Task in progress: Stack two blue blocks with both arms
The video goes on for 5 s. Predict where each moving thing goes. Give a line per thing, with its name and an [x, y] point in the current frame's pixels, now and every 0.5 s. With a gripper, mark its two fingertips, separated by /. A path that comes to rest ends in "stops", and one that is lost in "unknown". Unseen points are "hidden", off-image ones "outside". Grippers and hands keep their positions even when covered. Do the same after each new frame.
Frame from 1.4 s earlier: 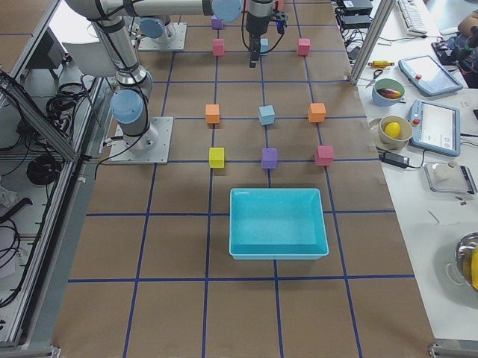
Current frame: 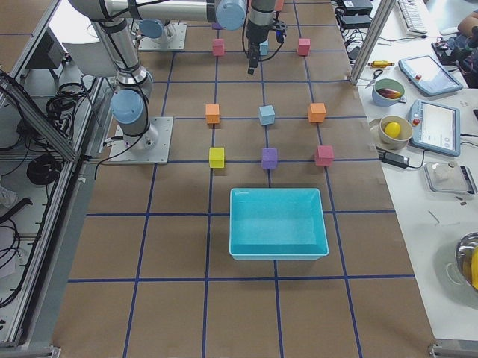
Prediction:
light blue block: [267, 115] [267, 115] [267, 115] [268, 114] [270, 113] [272, 112] [290, 90] [301, 76] stops
left gripper: [250, 74]/[252, 68] [259, 91]/[259, 85] [268, 107]/[266, 101] [272, 115]/[270, 109] [273, 114]/[271, 108] [274, 114]/[272, 108] [290, 93]/[290, 87] [301, 78]/[301, 73] stops
right gripper: outside outside [262, 36]/[261, 31] [262, 38]/[261, 33] [263, 41]/[261, 36] [263, 45]/[261, 40] [262, 48]/[261, 42] [264, 45]/[263, 40] [268, 37]/[268, 32] [272, 31]/[271, 26] outside

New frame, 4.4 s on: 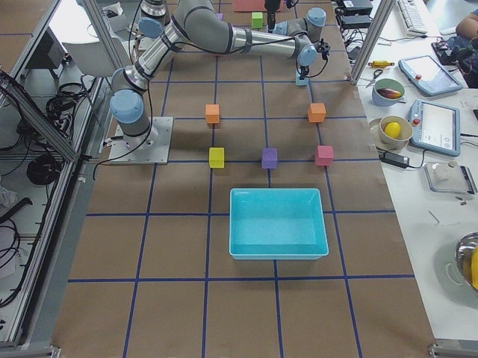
left gripper: [302, 79]/[302, 73] [302, 76]/[303, 70] [301, 74]/[302, 68] [287, 74]/[288, 68] [274, 73]/[276, 67] [265, 72]/[267, 66] [258, 72]/[259, 66] [254, 73]/[256, 67] [252, 73]/[254, 67] stops
right gripper: [272, 31]/[271, 26] outside outside outside outside outside [304, 65]/[306, 59] [304, 67]/[305, 61] [304, 68]/[304, 62] outside outside

